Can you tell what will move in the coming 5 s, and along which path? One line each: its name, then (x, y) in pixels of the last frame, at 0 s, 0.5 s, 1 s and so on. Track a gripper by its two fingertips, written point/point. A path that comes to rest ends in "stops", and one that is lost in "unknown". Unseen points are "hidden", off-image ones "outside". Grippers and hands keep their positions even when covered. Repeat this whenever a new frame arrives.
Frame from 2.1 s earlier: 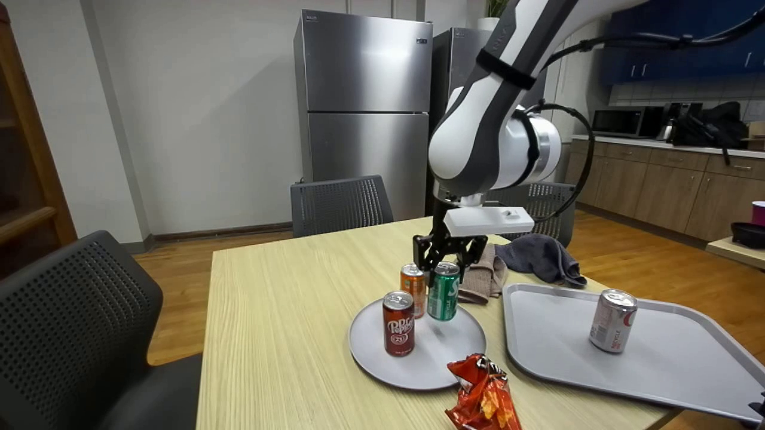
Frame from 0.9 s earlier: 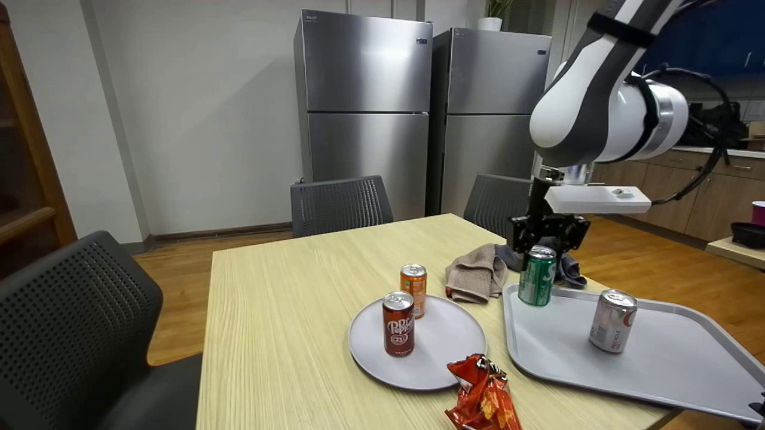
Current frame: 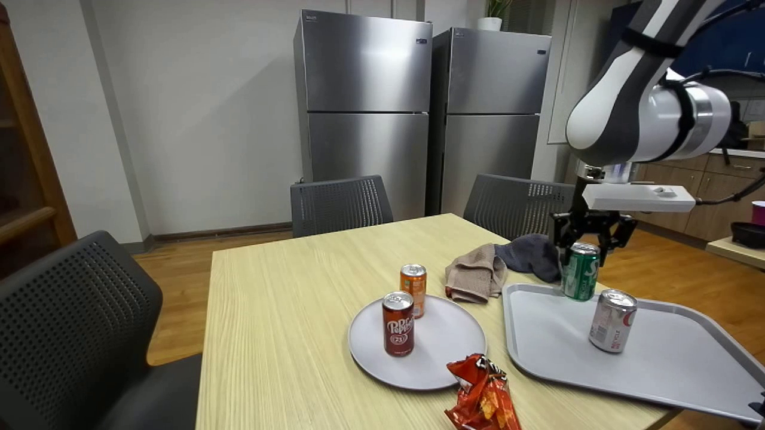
green soda can: (581, 272) (592, 275) (593, 282) (593, 290) (588, 292) stops
gripper: (596, 264)/(566, 264) (608, 266)/(577, 266) (614, 276)/(584, 275) (611, 283)/(580, 281) (606, 282)/(571, 278) (602, 263)/(558, 259) (592, 251)/(548, 247) (564, 247)/(523, 245) (548, 247)/(508, 247) (548, 248)/(508, 247) (526, 235)/(488, 235)

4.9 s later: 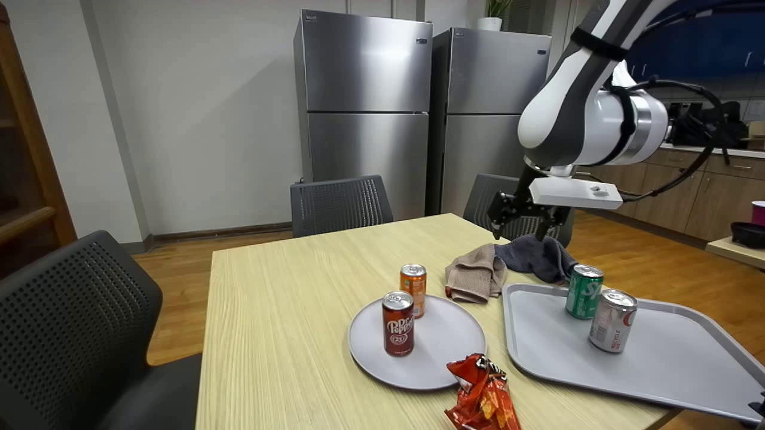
gripper: (536, 238)/(498, 238) (500, 230)/(464, 230) (473, 238)/(439, 238) (451, 243)/(417, 244) (442, 251)/(408, 253) (437, 259)/(404, 262) (430, 265)/(397, 269) (429, 268)/(398, 276) (428, 270)/(399, 281) stops

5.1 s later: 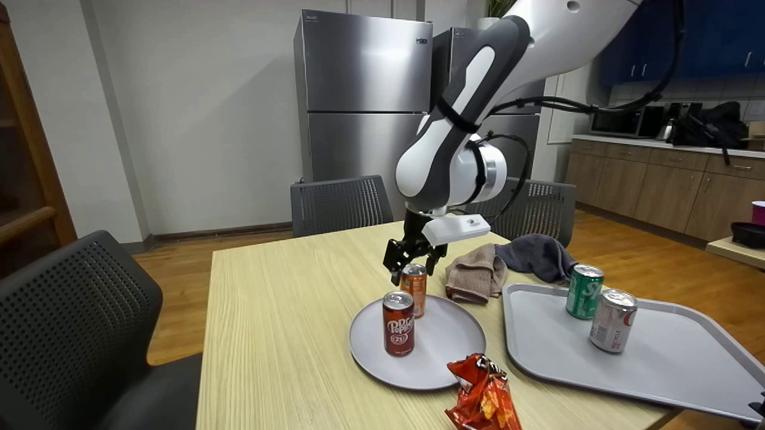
orange soda can: (412, 291) (412, 291) (412, 291) (413, 281) (430, 266) (456, 262) (481, 269) (507, 276) (534, 283) (564, 290) (583, 302)
gripper: (426, 274)/(397, 285) (422, 276)/(397, 286) (419, 280)/(399, 287) (419, 271)/(400, 279) (434, 253)/(416, 261) (463, 247)/(445, 254) (489, 249)/(470, 255) (512, 261)/(492, 267) (539, 271)/(516, 275) (577, 277)/(551, 281) (594, 288)/(565, 291)

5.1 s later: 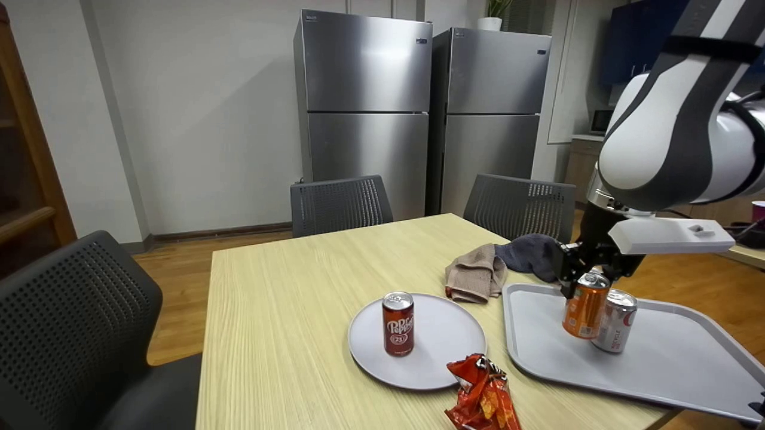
orange soda can: (586, 306) (592, 320) (599, 332) (604, 339) stops
gripper: (597, 293)/(567, 296) (605, 306)/(573, 309) (612, 318)/(578, 321) (619, 326)/(585, 327) (620, 328)/(585, 328) (621, 329)/(584, 330) (621, 314)/(570, 315) (610, 293)/(560, 293) (591, 271)/(542, 271) (544, 257)/(498, 258) (506, 251)/(462, 254)

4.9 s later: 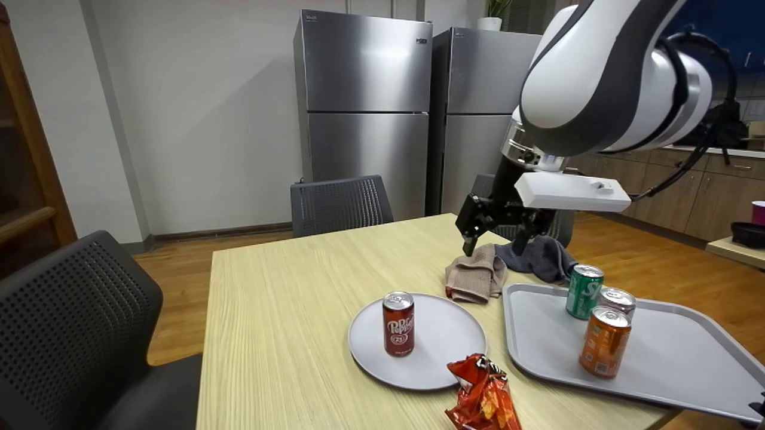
gripper: (514, 251)/(470, 254) (495, 256)/(451, 260) (494, 256)/(451, 260) (494, 256)/(451, 260) (494, 256)/(451, 260) (488, 259)/(446, 265) (465, 265)/(426, 275) (435, 274)/(397, 287) (411, 281)/(373, 294) (410, 290)/(373, 305) (416, 298)/(380, 315)

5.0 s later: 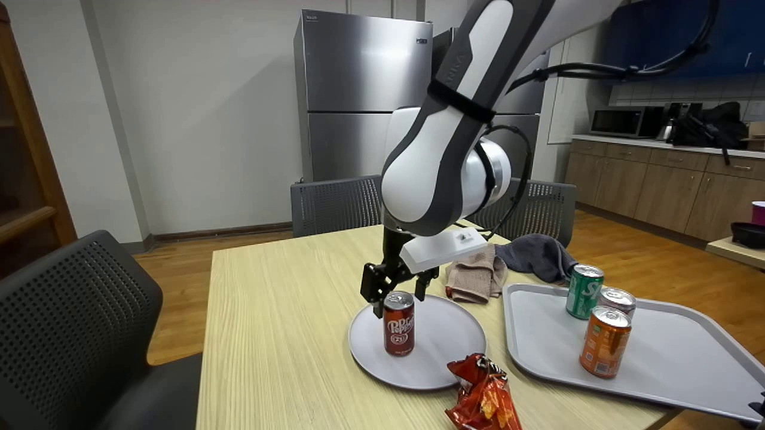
dark red Dr Pepper can: (399, 324) (399, 324) (399, 324) (418, 303) (436, 283) (458, 267) (494, 271) (523, 275) (529, 283) (534, 291) (539, 298)
gripper: (416, 298)/(380, 315) (418, 303)/(382, 320) (410, 310)/(385, 323) (410, 306)/(387, 319) (428, 271)/(405, 281) (469, 256)/(446, 264) (508, 257)/(483, 264) (540, 266)/(514, 271) (554, 269)/(528, 274) (551, 280)/(524, 283) (554, 290)/(527, 292)

